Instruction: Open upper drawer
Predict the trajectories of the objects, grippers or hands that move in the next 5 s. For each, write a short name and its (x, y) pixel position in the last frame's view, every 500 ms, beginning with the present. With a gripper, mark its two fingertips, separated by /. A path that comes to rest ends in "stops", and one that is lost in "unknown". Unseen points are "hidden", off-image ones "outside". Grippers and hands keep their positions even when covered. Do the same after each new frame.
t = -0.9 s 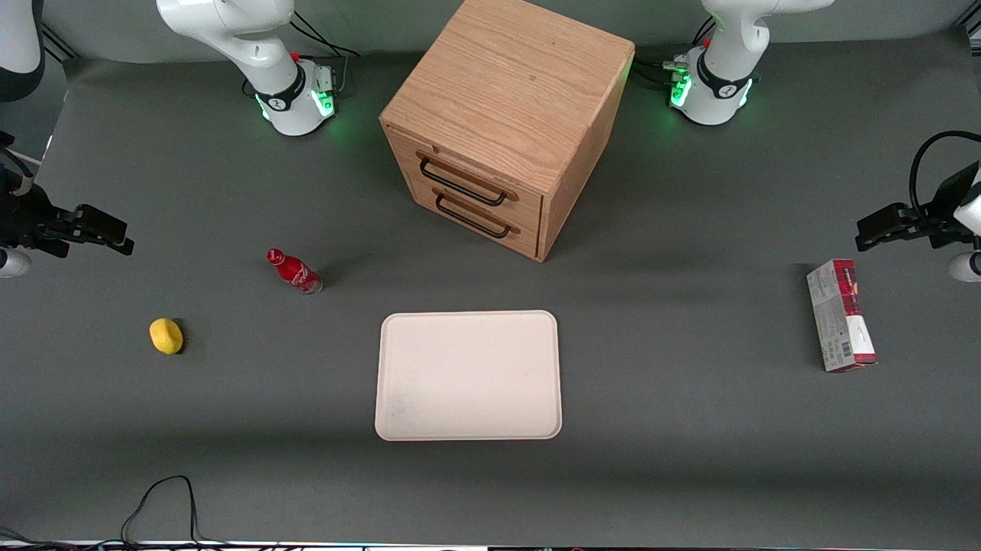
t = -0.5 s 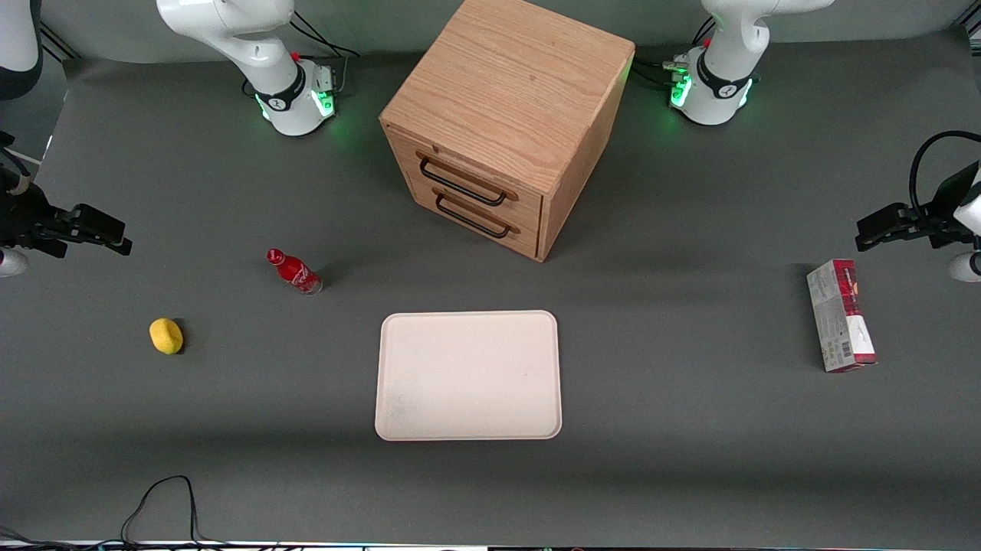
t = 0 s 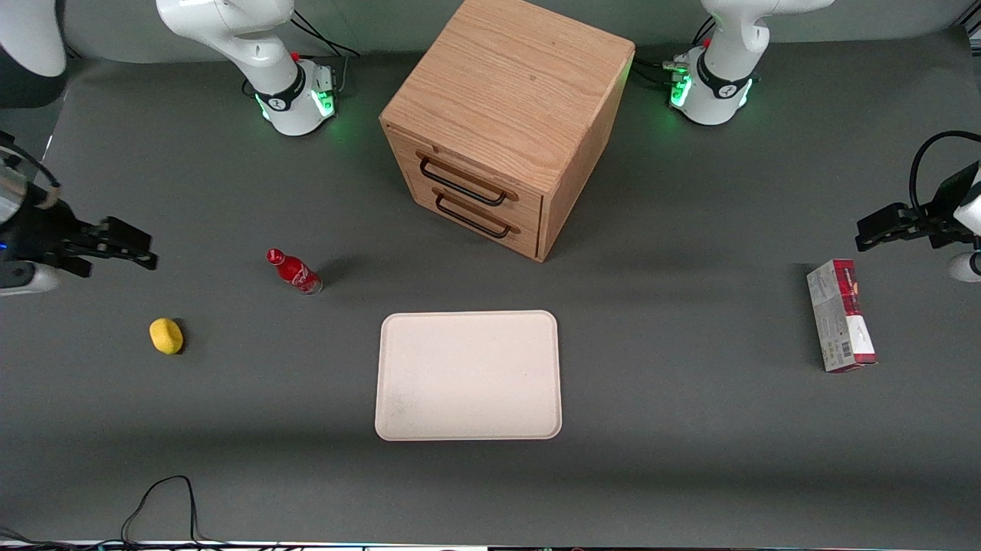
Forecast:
wooden upper drawer with black handle: (500, 127) (500, 127) (500, 127) (500, 127) (500, 127) (500, 127) (500, 127) (500, 127) (500, 127) (497, 132) (484, 153)
gripper: (91, 271)/(152, 265) (239, 275)/(297, 252) (384, 221)/(430, 186) (430, 207)/(462, 166) (432, 217)/(458, 172) (436, 209)/(461, 164) (438, 222)/(462, 179) (440, 226)/(463, 184) (439, 230)/(463, 190) (438, 234)/(461, 194) (418, 259)/(446, 219)

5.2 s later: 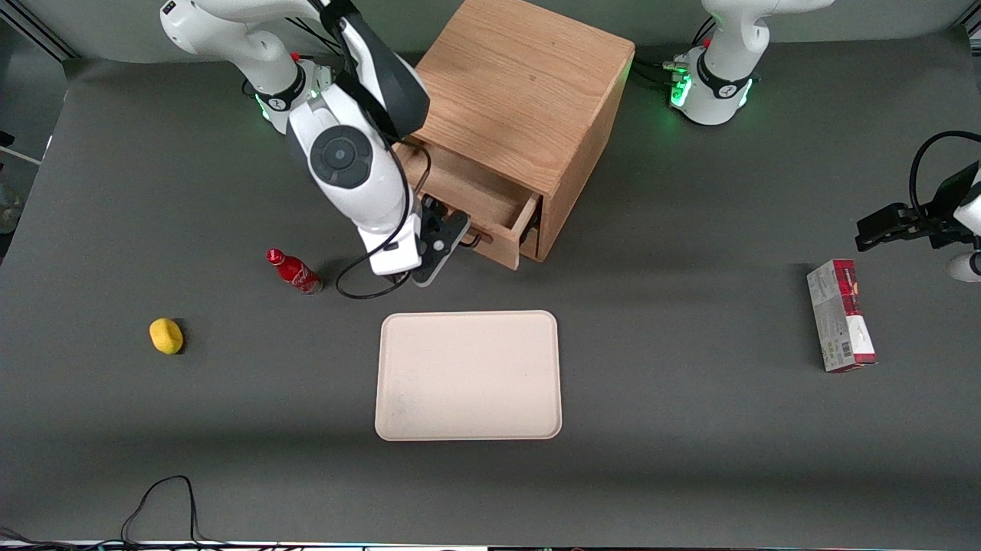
wooden upper drawer with black handle: (477, 164) (462, 188) (452, 203) (445, 216) (437, 228) stops
gripper: (410, 272)/(438, 232) (393, 298)/(423, 259) (371, 325)/(403, 287) (357, 340)/(390, 302) (357, 340)/(390, 302) (342, 338)/(378, 296) (271, 313)/(323, 277) (139, 293)/(203, 276) (64, 276)/(123, 269) (72, 260)/(131, 257) (70, 263)/(129, 261)

